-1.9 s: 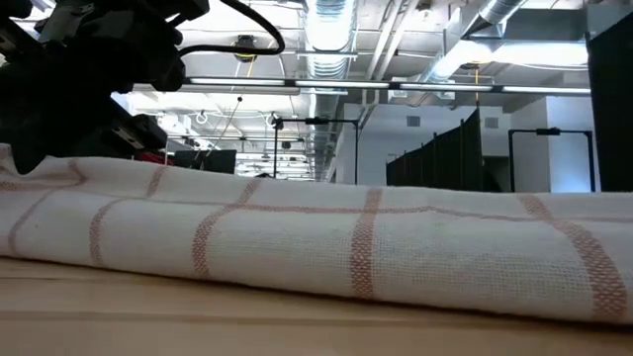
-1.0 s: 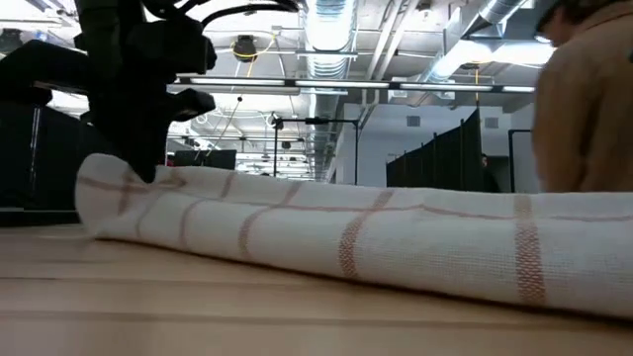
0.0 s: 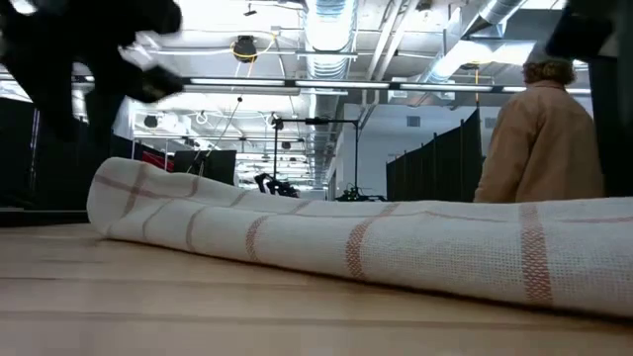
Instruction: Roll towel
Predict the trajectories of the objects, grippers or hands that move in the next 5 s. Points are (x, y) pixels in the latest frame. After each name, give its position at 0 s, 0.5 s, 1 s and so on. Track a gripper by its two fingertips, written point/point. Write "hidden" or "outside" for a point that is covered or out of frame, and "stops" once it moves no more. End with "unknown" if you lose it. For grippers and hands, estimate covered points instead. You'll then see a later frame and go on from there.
white towel with red stripes: (364, 240) (376, 246) (396, 246) (401, 248) (377, 251) (355, 253) (336, 253) (316, 254) stops
robot's left gripper: (101, 143)/(75, 137) (208, 191)/(196, 193) (252, 183)/(245, 189) (221, 177)/(213, 181) (186, 235)/(181, 239) (5, 243)/outside outside (47, 163)/(21, 154) (19, 186)/outside outside outside
robot's right gripper: outside/(624, 158) outside outside (546, 237)/(548, 233) (614, 340)/(605, 325) outside/(599, 332) (601, 231)/(562, 233) outside outside outside (563, 214)/(551, 214)

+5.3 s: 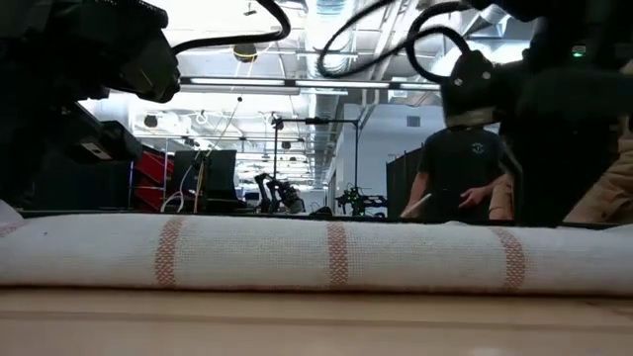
white towel with red stripes: (318, 255) (315, 255) (318, 248) (356, 242) (357, 247) (366, 250) (369, 249) (370, 248) (370, 248) (370, 249) (361, 252)
robot's left gripper: outside (18, 195)/(18, 195) (157, 186)/(157, 186) (157, 206)/(157, 206) (166, 147)/(149, 144) (138, 217)/(99, 227) (152, 240)/(127, 253) (149, 236)/(125, 248) (149, 235)/(125, 247) (153, 206)/(124, 214) (230, 205)/(204, 212)
robot's right gripper: (525, 260)/(522, 257) (559, 284)/(549, 282) (617, 306)/(597, 301) outside outside outside outside outside outside outside outside

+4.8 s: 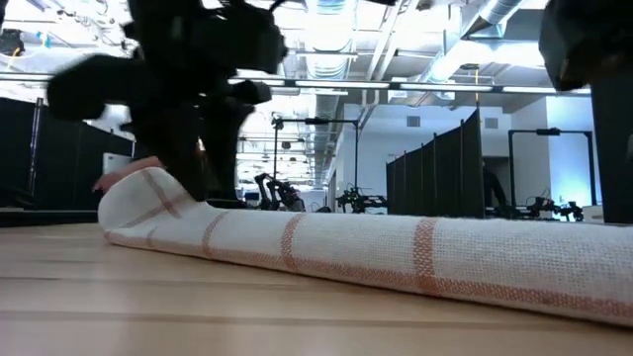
white towel with red stripes: (370, 251) (342, 254) (322, 251) (316, 249) (316, 250) (316, 250) (316, 250) (316, 250) (318, 250) (315, 251) (321, 208)
robot's left gripper: (224, 187)/(199, 195) (173, 248)/(149, 254) (36, 250)/outside (126, 67)/(95, 52) outside outside outside outside outside outside outside
robot's right gripper: outside outside (622, 289)/(594, 281) (588, 64)/(565, 90) outside/(567, 14) outside/(597, 180) outside/(578, 211) outside/(580, 229) outside/(576, 293) outside outside

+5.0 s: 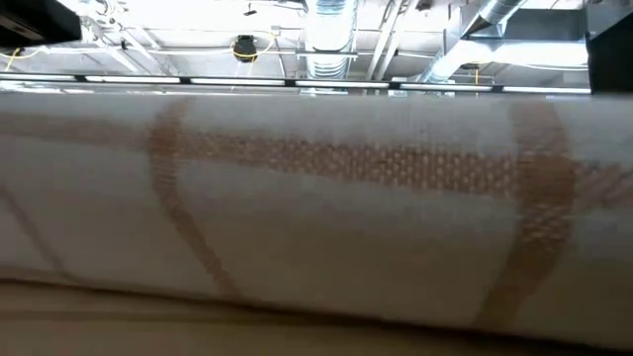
white towel with red stripes: (321, 208) (331, 204) (340, 200) (352, 200) (365, 205) (378, 211) (389, 213) (408, 215) (420, 215) stops
robot's left gripper: outside outside (72, 168)/(72, 168) (133, 186)/(133, 186) (196, 186)/(196, 186) (212, 185)/(212, 185) (234, 184)/(234, 184) (265, 183)/(265, 183) (284, 184)/(282, 184) (294, 129)/(280, 123) (313, 191)/(293, 190)

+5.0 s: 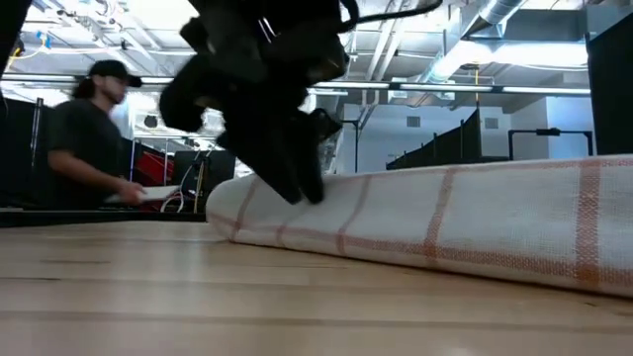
white towel with red stripes: (424, 218) (450, 234) (435, 232) (420, 227) (412, 228) (409, 232) (401, 234) (391, 235) (381, 235) (363, 230) (329, 224)
robot's left gripper: (313, 191)/(293, 190) (339, 228)/(330, 229) (308, 238)/(299, 237) (265, 254)/(253, 254) (253, 250)/(240, 249) (254, 251)/(241, 250) (247, 250)/(233, 249) (243, 232)/(229, 230) (217, 228)/(205, 226) (176, 220)/(170, 219) (171, 204)/(165, 203)
robot's right gripper: outside outside outside outside outside outside outside outside outside outside (537, 256)/(534, 252)

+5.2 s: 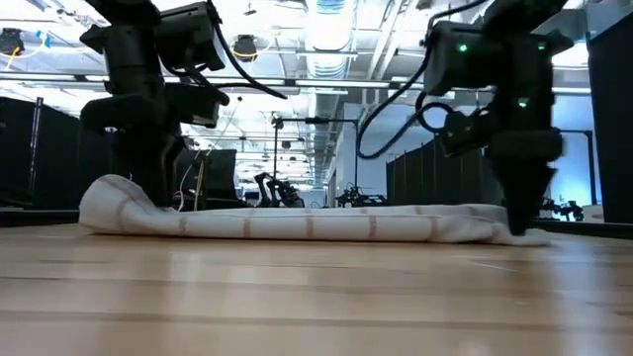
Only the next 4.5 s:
white towel with red stripes: (312, 222) (301, 222) stops
robot's left gripper: (171, 204)/(166, 203) (134, 208)/(126, 208) (159, 164)/(153, 160) (199, 99)/(199, 98) (224, 41)/(224, 41) (186, 78)/(186, 78) (184, 63)/(184, 63) (169, 59)/(169, 59) (157, 68)/(157, 68) (152, 76)/(152, 76)
robot's right gripper: (515, 244)/(514, 241) (508, 212)/(508, 213) (508, 194)/(508, 198) (411, 92)/(411, 94) (442, 19)/(442, 19) (475, 26)/(475, 26) (489, 43)/(489, 43) (494, 52)/(494, 52) (487, 86)/(487, 86) (485, 110)/(485, 110)

